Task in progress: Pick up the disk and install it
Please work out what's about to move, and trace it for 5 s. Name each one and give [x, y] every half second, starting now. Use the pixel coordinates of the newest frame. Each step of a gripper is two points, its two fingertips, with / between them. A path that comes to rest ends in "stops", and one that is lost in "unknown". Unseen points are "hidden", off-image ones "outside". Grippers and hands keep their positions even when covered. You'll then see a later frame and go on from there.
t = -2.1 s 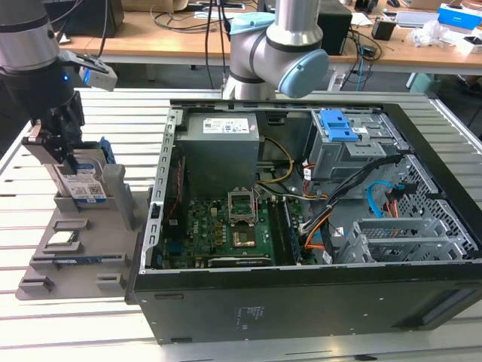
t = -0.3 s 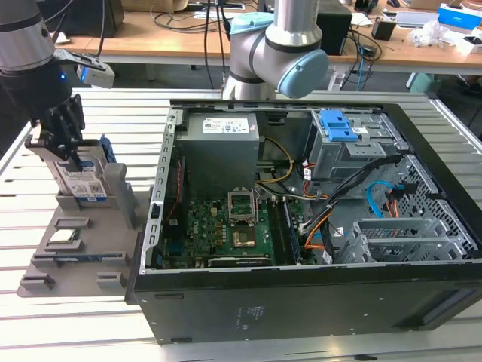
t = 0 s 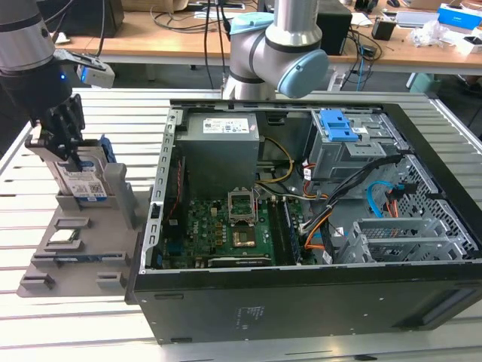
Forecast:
hard disk in blue caddy: [84, 171] [84, 171] [82, 168] [79, 163] [76, 157] [73, 152] [71, 147] [68, 141] [66, 136] [63, 131] [61, 126]
gripper: [82, 160]/[77, 171] [82, 160]/[77, 171] [81, 158]/[76, 168] [78, 151]/[73, 162] [76, 145]/[70, 155] [73, 138]/[67, 149] [71, 134]/[65, 144] [68, 128]/[62, 138] [66, 122]/[59, 132] [64, 117]/[57, 127] [62, 113]/[55, 123]

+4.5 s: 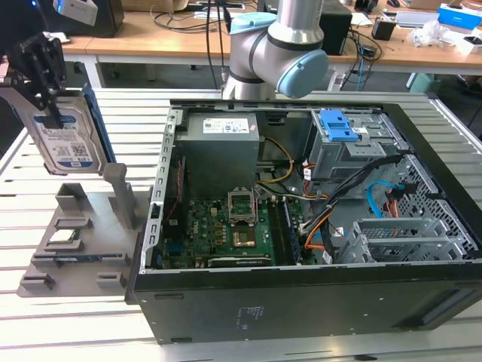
hard disk in blue caddy: [63, 131] [61, 126] [60, 121] [57, 116] [54, 110] [52, 104] [49, 97] [46, 90] [42, 82] [39, 73] [36, 66]
gripper: [64, 117]/[57, 127] [62, 113]/[55, 123] [60, 109]/[53, 119] [56, 100]/[49, 110] [54, 94]/[46, 104] [51, 87]/[43, 96] [48, 80]/[39, 90] [45, 73]/[36, 82] [41, 65]/[32, 74] [37, 54]/[27, 63] [32, 43]/[22, 52]

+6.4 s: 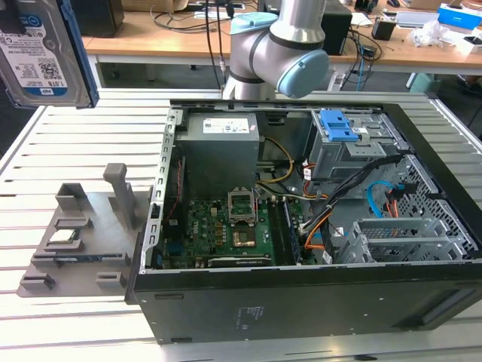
hard disk in blue caddy: [29, 47] [46, 47] [64, 47] [81, 47] [99, 47] [117, 47] [136, 47] [155, 47] [177, 47] [197, 47] [218, 48]
gripper: [28, 23]/[18, 31] [44, 23]/[35, 31] [62, 23]/[53, 31] [81, 24]/[73, 31] [100, 24]/[93, 32] [117, 24]/[112, 32] [138, 25]/[133, 33] [159, 25]/[156, 33] [182, 26]/[179, 33] [201, 26]/[200, 34] [219, 27]/[219, 34]

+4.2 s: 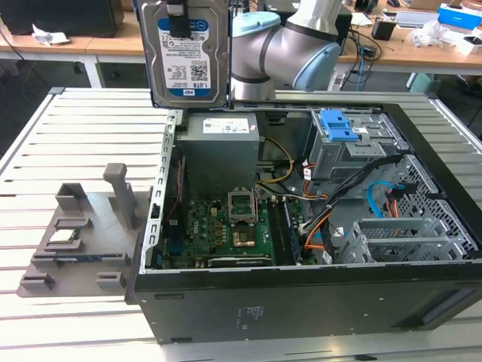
hard disk in blue caddy: [185, 47] [206, 47] [224, 48] [239, 48] [254, 48] [267, 48] [279, 48] [293, 48] [309, 49] [324, 49] [338, 49]
gripper: [190, 26]/[188, 34] [208, 26]/[207, 34] [226, 27]/[226, 34] [241, 27]/[241, 35] [255, 28]/[256, 35] [266, 28]/[268, 36] [281, 28]/[284, 36] [294, 29]/[298, 36] [306, 29]/[310, 37] [320, 30]/[325, 37] [335, 30]/[341, 38]

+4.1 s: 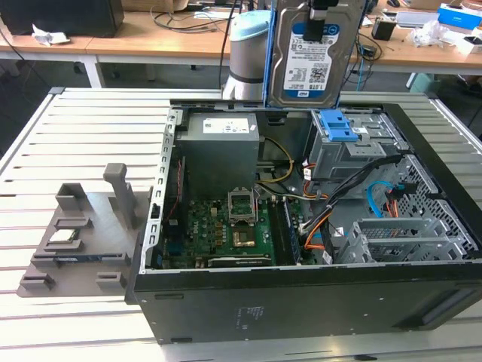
hard disk in blue caddy: [313, 49] [326, 49] [340, 49] [354, 50] [369, 50] [384, 50] [401, 51] [415, 51] [424, 51] [425, 52] [428, 55]
gripper: [311, 29]/[315, 37] [323, 30]/[328, 37] [337, 30]/[342, 38] [353, 31]/[359, 38] [368, 31]/[375, 39] [384, 32]/[392, 39] [399, 32]/[407, 40] [415, 33]/[424, 40] [422, 33]/[432, 40] [423, 34]/[433, 41] [427, 36]/[436, 44]

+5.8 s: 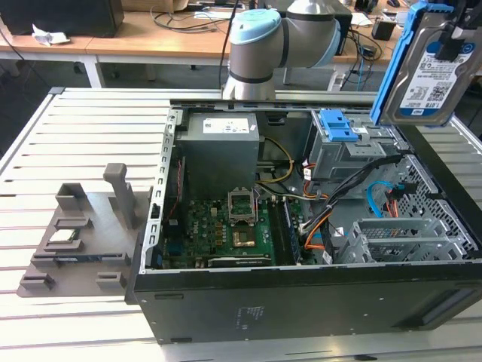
hard disk in blue caddy: [438, 64] [442, 69] [448, 74] [452, 80] [457, 85] [463, 91] [470, 105] [480, 129] [478, 138] [473, 143] [469, 148]
gripper: [438, 46]/[449, 54] [443, 50]/[454, 59] [448, 55]/[460, 64] [454, 59]/[466, 69] [459, 63]/[472, 74] [466, 70]/[480, 81] outside outside outside outside [480, 128]/outside

